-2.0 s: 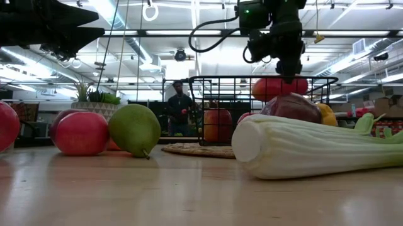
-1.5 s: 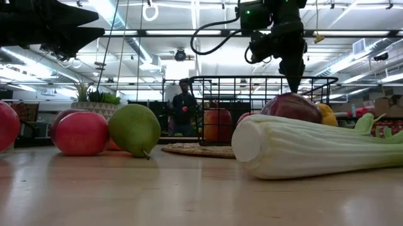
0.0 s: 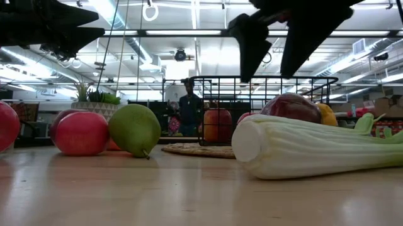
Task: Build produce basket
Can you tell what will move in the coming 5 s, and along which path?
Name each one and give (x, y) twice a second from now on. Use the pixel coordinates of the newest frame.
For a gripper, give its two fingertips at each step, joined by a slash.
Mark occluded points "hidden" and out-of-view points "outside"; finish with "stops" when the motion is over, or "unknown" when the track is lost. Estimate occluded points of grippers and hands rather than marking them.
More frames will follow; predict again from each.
dark red apple: (290, 122) (284, 117) (279, 112) (259, 82) (232, 30) (224, 10) (219, 3) (230, 100) (233, 126) stops
robot's right gripper: (283, 76)/(246, 82) (313, 115)/(262, 110) (315, 125)/(263, 120) (280, 77)/(242, 77) (240, 17)/(229, 34) outside/(220, 12) outside/(217, 9) (232, 3)/(233, 28) (227, 49)/(233, 66) (231, 81)/(239, 90) (252, 43)/(245, 56)

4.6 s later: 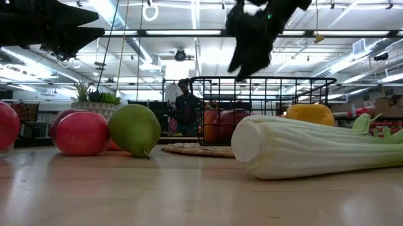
yellow bell pepper: (310, 127) (310, 127) (310, 127) (310, 127) (308, 127) (298, 119) (245, 49) (227, 38) (219, 50) (218, 58) (226, 61)
robot's right gripper: (229, 71)/(236, 81) (267, 49)/(250, 56) (338, 106)/(281, 94) (342, 117)/(284, 109) (338, 133)/(284, 127) (317, 128)/(279, 122) (257, 47)/(224, 48) (215, 21)/(219, 46) (202, 45)/(219, 64) (200, 48)/(218, 67) (211, 52)/(227, 70)

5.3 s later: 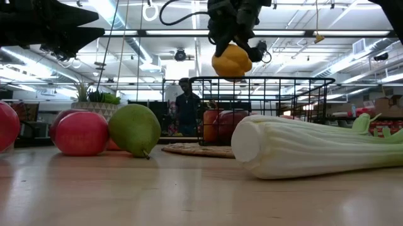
red mango: (280, 129) (280, 129) (280, 129) (280, 129) (280, 129) (280, 129) (280, 129) (288, 128) (293, 127) stops
yellow bell pepper: (232, 63) (240, 65) (232, 52) (234, 58) (250, 63) (272, 89) (287, 105) (281, 111) (277, 115) stops
robot's right gripper: (218, 54)/(232, 72) (227, 57)/(240, 73) (222, 42)/(225, 52) (231, 57)/(225, 61) (247, 65)/(238, 66) (270, 89)/(261, 92) (282, 106)/(275, 109) (277, 104)/(273, 106) (234, 50)/(234, 62) (244, 17)/(236, 30) outside/(281, 14)

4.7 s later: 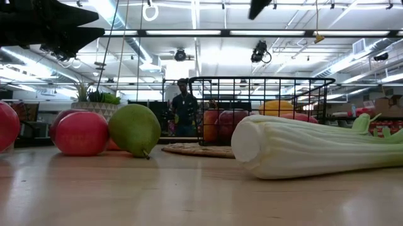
robot's left gripper: (104, 31)/(97, 16) (104, 31)/(97, 16) (103, 30)/(97, 14) (104, 34)/(96, 9) (106, 51)/(104, 31) (71, 74)/(59, 56) outside outside outside (18, 126)/outside (34, 98)/outside
robot's right gripper: (265, 6)/(252, 20) outside/(293, 9) (329, 1)/(293, 41) outside/(294, 2) outside/(297, 10) outside/(283, 28) (292, 7)/(272, 37) (296, 2)/(272, 35) stops

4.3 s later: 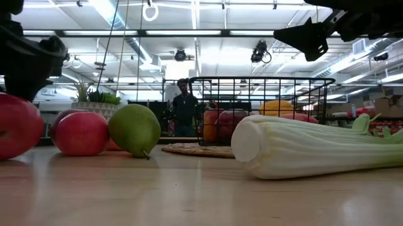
red pomegranate: (6, 127) (5, 127) (4, 126) (4, 126) (5, 126) (4, 126) (2, 126) (50, 92) (111, 49) (167, 15) (190, 4)
robot's left gripper: (17, 125)/outside (26, 102)/outside (20, 101)/outside (29, 104)/outside (18, 113)/outside (11, 126)/outside (10, 137)/outside (15, 119)/outside (144, 32)/(125, 35) (188, 12)/(155, 32) outside/(182, 20)
robot's right gripper: outside/(273, 35) (297, 1)/(273, 36) (298, 0)/(273, 36) outside/(273, 36) outside/(274, 36) outside/(274, 34) outside/(274, 33) outside/(274, 34) outside/(275, 36) (305, 16)/(277, 48) (314, 40)/(284, 69)

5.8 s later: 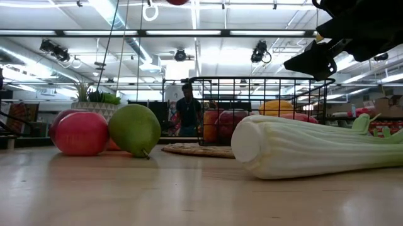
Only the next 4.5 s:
red pomegranate: (177, 0) hidden hidden hidden hidden (202, 9) (218, 31) (244, 68) (241, 94) (235, 100)
robot's left gripper: outside outside outside outside outside outside (228, 52)/(228, 55) (245, 75)/(256, 74) (243, 99)/(250, 102) (235, 103)/(240, 107)
robot's right gripper: (313, 34)/(284, 65) (313, 33)/(283, 64) (313, 31)/(283, 63) (313, 31)/(283, 63) (313, 31)/(283, 63) (313, 31)/(283, 63) (311, 25)/(281, 58) (312, 25)/(281, 58) (319, 26)/(284, 60) (320, 25)/(285, 59)

